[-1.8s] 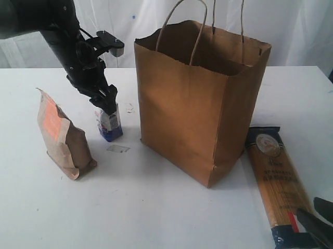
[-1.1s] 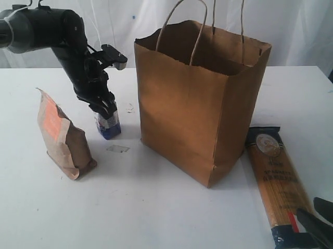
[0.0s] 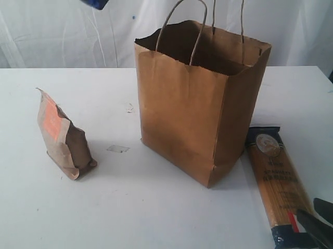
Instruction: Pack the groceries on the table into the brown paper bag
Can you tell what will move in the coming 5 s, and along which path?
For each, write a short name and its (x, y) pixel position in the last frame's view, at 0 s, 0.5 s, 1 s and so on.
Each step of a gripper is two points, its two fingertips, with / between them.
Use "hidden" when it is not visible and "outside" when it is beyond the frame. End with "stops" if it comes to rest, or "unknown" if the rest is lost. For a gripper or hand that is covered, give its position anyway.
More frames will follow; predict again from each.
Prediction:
small blue and white carton: (95, 2) (192, 2) (218, 19) (220, 42) (204, 62) hidden hidden hidden hidden hidden hidden
robot's left gripper: outside outside outside (201, 14)/(224, 32) (201, 14)/(228, 33) outside/(230, 3) outside outside outside/(19, 133) outside/(20, 128) outside/(33, 63)
robot's right gripper: (297, 207)/(314, 195) (309, 195)/(327, 183) stops

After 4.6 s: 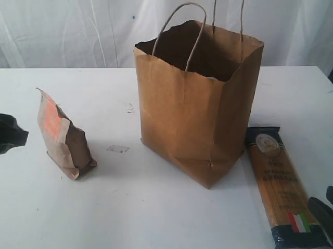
brown pouch with orange label: (64, 138) (64, 138) (64, 142) (65, 103) (65, 0) (119, 19) (173, 38) (219, 46) stops
robot's left gripper: outside/(29, 119) (3, 75)/(38, 60) (41, 83)/(72, 70) (48, 109)/(66, 106) outside outside outside outside outside outside outside

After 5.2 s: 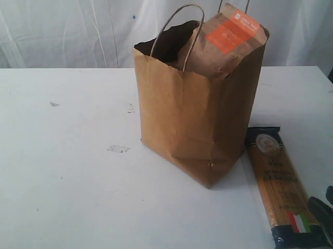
spaghetti packet: (282, 188) (282, 188) (282, 188) (282, 188) (282, 188) (283, 189) (300, 162) (318, 124) (311, 63) (272, 18) (230, 23)
robot's right gripper: (309, 195)/(327, 183) outside outside (327, 152)/outside (252, 147)/(290, 141) (253, 145)/(275, 142) (274, 127)/(294, 124) (329, 77)/outside outside outside outside

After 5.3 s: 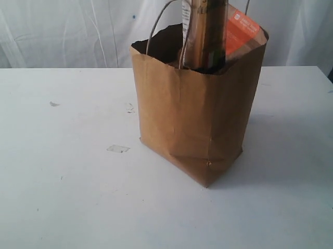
spaghetti packet: (206, 26) (211, 46) (208, 59) (207, 66) (207, 71) (177, 61) stops
robot's right gripper: outside outside (189, 15)/(209, 7) (191, 25)/(211, 17) (193, 30)/(213, 21) (188, 30)/(225, 13) outside outside outside (308, 151)/(308, 151) outside

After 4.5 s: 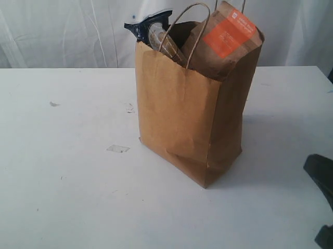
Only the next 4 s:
robot's right gripper: (308, 151)/(308, 151) outside outside stops

